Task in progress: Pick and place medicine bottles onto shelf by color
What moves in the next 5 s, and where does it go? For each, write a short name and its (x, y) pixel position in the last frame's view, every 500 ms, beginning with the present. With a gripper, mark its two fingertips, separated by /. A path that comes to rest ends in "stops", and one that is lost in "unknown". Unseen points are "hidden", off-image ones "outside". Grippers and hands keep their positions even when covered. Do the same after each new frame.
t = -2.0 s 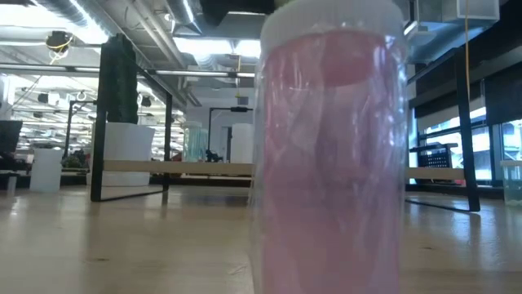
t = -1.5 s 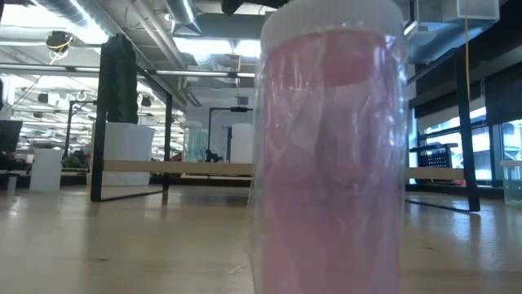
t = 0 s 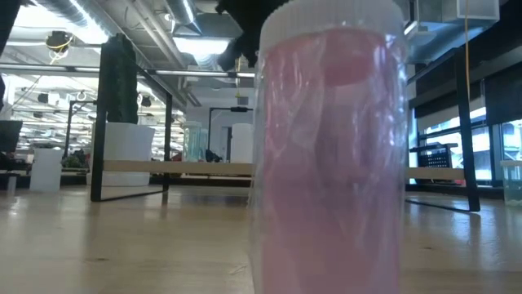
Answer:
robot's left gripper: (303, 80)/(316, 75) (299, 107)/(312, 105) (297, 114)/(310, 112) (295, 117)/(308, 116) (296, 119)/(309, 117) (295, 126)/(308, 125) (295, 129)/(308, 128) (296, 130)/(309, 129) (293, 130)/(312, 129) (293, 128)/(315, 126) (293, 105)/(314, 102)

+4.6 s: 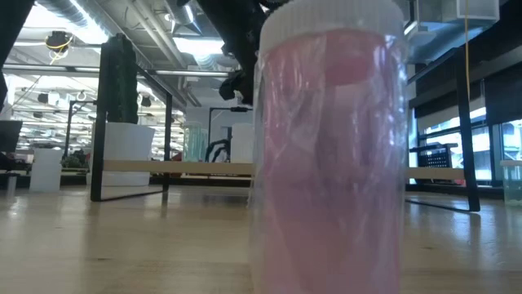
robot's left gripper: (294, 124)/(315, 121) (291, 94)/(311, 90) (270, 27)/(288, 16) outside outside outside outside outside outside outside outside
robot's right gripper: outside outside outside outside outside outside outside outside outside outside (467, 18)/(221, 55)

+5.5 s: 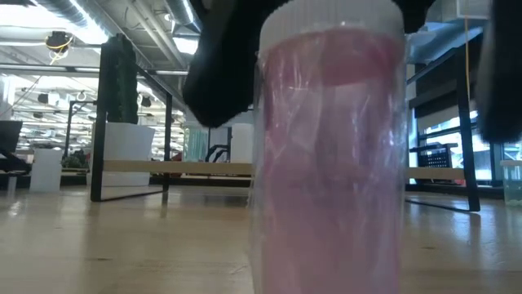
pink medicine bottle: (330, 154) (320, 154) (299, 155) (241, 150) (266, 18) (359, 27) (379, 81) (383, 102) (367, 96) (352, 106) (352, 116)
robot's right gripper: (483, 120)/(209, 119) (387, 113)/(230, 114) (325, 119)/(229, 121) (243, 97)/(198, 113) outside/(243, 5) (343, 11)/(351, 22) (365, 55)/(378, 59) (374, 110)/(386, 111) (354, 82)/(363, 84) (335, 100)/(342, 101) (341, 110)/(348, 110)

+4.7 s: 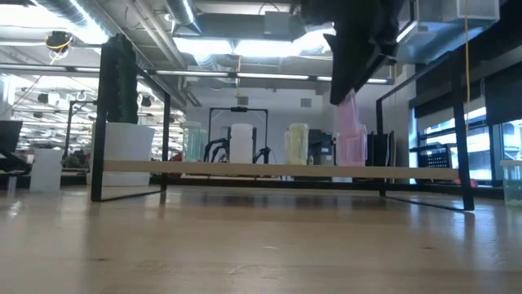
pink medicine bottle: (347, 115) (358, 113) (374, 82) (390, 30) (419, 56) (384, 90) (366, 71) (369, 48) (369, 37) (365, 53) (363, 75)
robot's right gripper: (335, 104)/(341, 104) (344, 111)/(350, 110) (364, 81)/(364, 82) (373, 8)/(383, 22) (402, 42)/(416, 52) (370, 82)/(385, 86) (347, 41)/(354, 45) (356, 56)/(353, 57) (362, 8)/(354, 17) (379, 33)/(372, 39) (363, 66)/(353, 70)

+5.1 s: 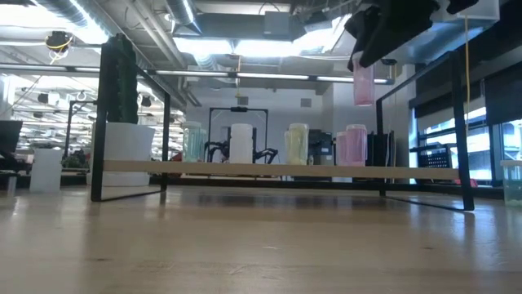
pink medicine bottle: (363, 79) (372, 112) (380, 130) (380, 133) (380, 136) (378, 139) stops
robot's left gripper: outside outside outside outside outside outside outside outside outside (107, 17)/(120, 5) (90, 26)/(105, 16)
robot's right gripper: (362, 67)/(352, 71) (371, 101)/(360, 103) (380, 120)/(367, 119) (379, 121)/(365, 121) (380, 126)/(365, 126) (383, 127)/(364, 126) (379, 129)/(360, 126) (376, 116)/(357, 115) (370, 66)/(356, 73) (364, 6)/(354, 22) outside

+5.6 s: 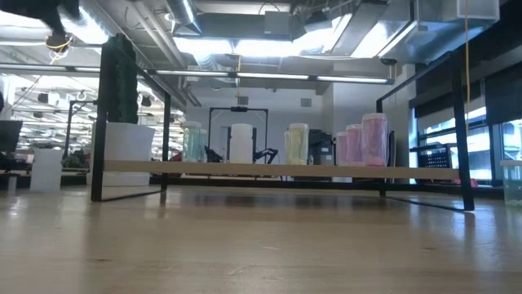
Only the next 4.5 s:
robot's left gripper: (59, 38)/(73, 25) (88, 35)/(91, 16) (73, 63)/(86, 56) (76, 64)/(85, 54) (52, 100)/(69, 97) (45, 120)/(64, 119) (46, 120)/(64, 120) (43, 120)/(61, 120) (53, 121)/(74, 121) (38, 128)/(79, 130)

